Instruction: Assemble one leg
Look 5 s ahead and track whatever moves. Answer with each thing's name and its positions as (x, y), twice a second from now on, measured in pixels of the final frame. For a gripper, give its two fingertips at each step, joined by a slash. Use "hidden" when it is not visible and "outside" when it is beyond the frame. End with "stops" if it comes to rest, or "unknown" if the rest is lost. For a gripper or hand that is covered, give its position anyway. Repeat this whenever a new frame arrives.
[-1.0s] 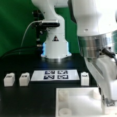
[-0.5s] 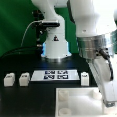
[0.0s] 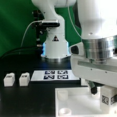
white table leg with tags: (109, 100) (109, 100) (109, 100) (108, 100) (107, 100) (107, 100) (107, 100) (107, 100) (107, 100) (106, 100) (105, 100)
white square tabletop: (86, 103) (86, 103) (86, 103) (85, 103) (84, 102) (84, 102) (84, 102) (84, 102) (84, 102) (83, 102) (84, 101)
gripper: (97, 94)/outside (94, 96)/outside (96, 97)/outside (105, 95)/(109, 95) (108, 95)/(108, 95) (106, 95)/(109, 95) (96, 94)/outside (94, 98)/(116, 94) (96, 97)/(113, 90) (100, 94)/(110, 92) (100, 93)/(112, 94)

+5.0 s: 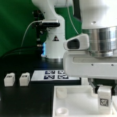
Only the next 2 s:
white table leg with tags: (105, 100) (108, 100) stops
white square tabletop: (84, 101) (86, 102) stops
gripper: (100, 93)/(112, 94) (105, 92)/(115, 96) (111, 92)/(114, 98) outside outside/(116, 99)

